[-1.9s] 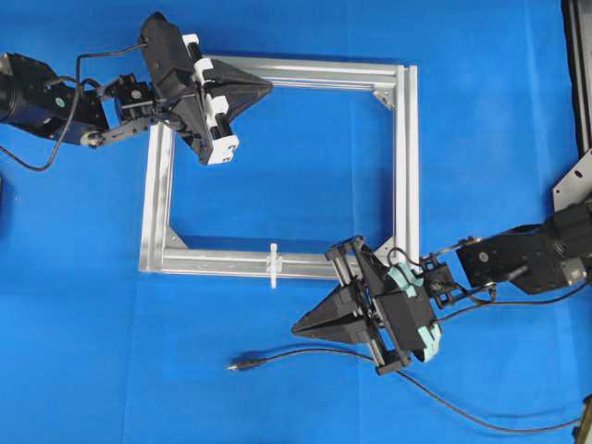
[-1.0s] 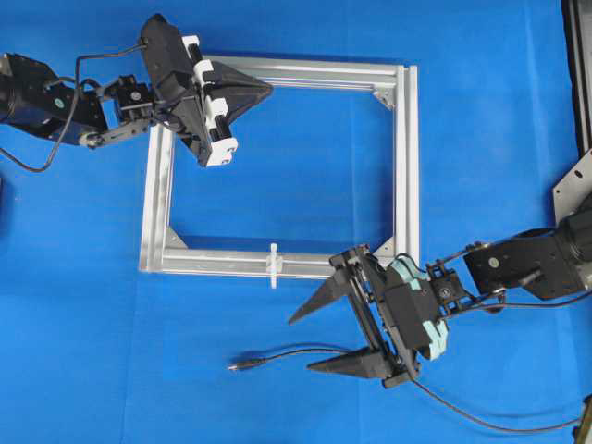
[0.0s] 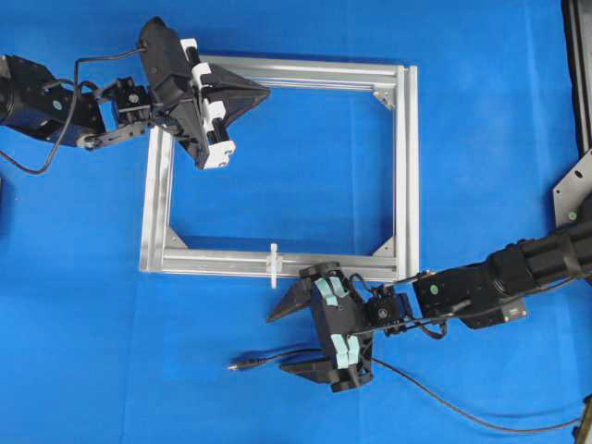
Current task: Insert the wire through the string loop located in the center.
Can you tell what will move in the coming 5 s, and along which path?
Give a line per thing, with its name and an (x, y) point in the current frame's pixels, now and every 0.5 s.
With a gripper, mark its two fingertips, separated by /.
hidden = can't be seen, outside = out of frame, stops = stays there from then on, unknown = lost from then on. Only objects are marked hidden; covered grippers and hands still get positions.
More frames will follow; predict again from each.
black wire with plug: (407, 378) (406, 371) (406, 365) (407, 364) (407, 364) (407, 364) (407, 363) (413, 359) (428, 341) (442, 323) (443, 297)
robot's right gripper: (280, 373)/(270, 320) (275, 353)/(273, 343) (275, 350)/(275, 348) (277, 356)/(277, 355) (279, 356)/(279, 355) (279, 357)/(279, 355) (279, 357)/(279, 355) (289, 353)/(289, 352) (335, 334)/(334, 332) (340, 320)/(340, 319) (331, 270)/(331, 269)

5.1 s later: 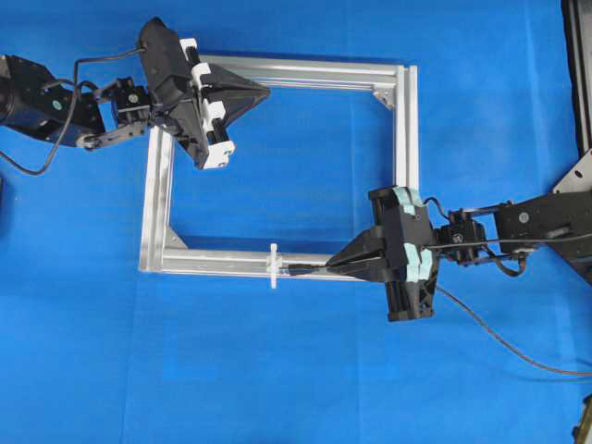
black wire with plug: (443, 292) (443, 292) (443, 292) (443, 292) (439, 293) (420, 296) (408, 299) stops
robot's left gripper: (264, 97)/(265, 101) (264, 97)/(265, 101) (264, 97)/(265, 100) (264, 97)/(265, 101) (264, 97)/(265, 101) (264, 97)/(265, 101) (264, 99)/(266, 102) (258, 111)/(259, 115) (235, 195)/(235, 199) (224, 254)/(223, 258) (225, 256)/(224, 260)
robot's right gripper: (331, 270)/(331, 269) (331, 270)/(331, 269) (331, 270)/(331, 269) (331, 270)/(331, 269) (328, 271)/(328, 269) (292, 270)/(292, 269) (275, 271)/(275, 270) stops

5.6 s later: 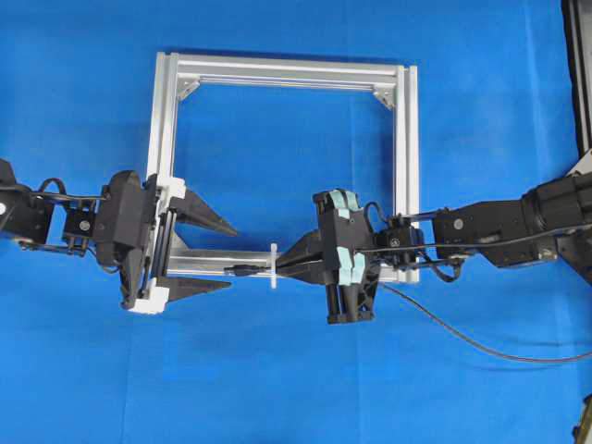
black wire with plug: (408, 299) (408, 299) (408, 299) (408, 299) (408, 299) (408, 297) (407, 294) (406, 294) (400, 296) (374, 306) (347, 317)
robot's left gripper: (229, 229)/(218, 292) (237, 234)/(228, 294) (241, 234)/(232, 293) (241, 234)/(232, 293) (241, 234)/(232, 293) (238, 258)/(237, 265) (238, 258)/(237, 265) (238, 256)/(237, 263) (229, 255)/(229, 262) (173, 248)/(171, 255) (116, 245)/(114, 252)
robot's right gripper: (275, 271)/(275, 270) (275, 271)/(275, 270) (275, 271)/(275, 270) (275, 271)/(275, 270) (275, 271)/(275, 270) (275, 269)/(275, 268) (275, 270)/(275, 268) (277, 304)/(275, 243) (281, 303)/(278, 244) (283, 306)/(280, 247) (283, 308)/(280, 249)

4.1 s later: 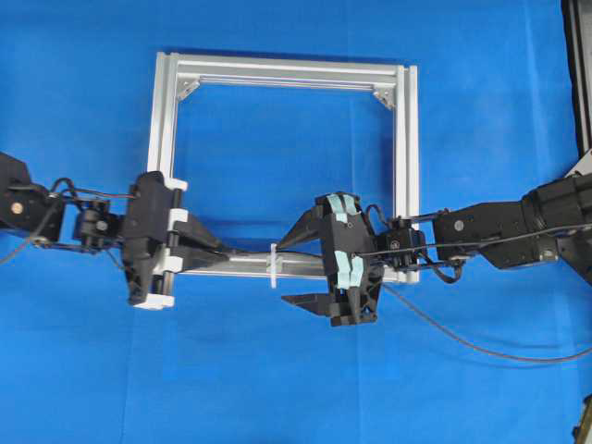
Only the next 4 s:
black wire with plug: (399, 296) (367, 309) (346, 317) (343, 316) (349, 320) (354, 323) stops
robot's left gripper: (219, 253)/(218, 260) (157, 247)/(156, 255) (112, 244)/(110, 251) (115, 248)/(113, 257) (120, 226)/(106, 281) (117, 222)/(101, 279) (106, 208)/(89, 268) stops
robot's right gripper: (281, 303)/(279, 244) (283, 307)/(280, 248) (283, 308)/(280, 249) (284, 310)/(281, 251) (283, 310)/(280, 250) (287, 309)/(282, 246) (288, 301)/(284, 236) stops

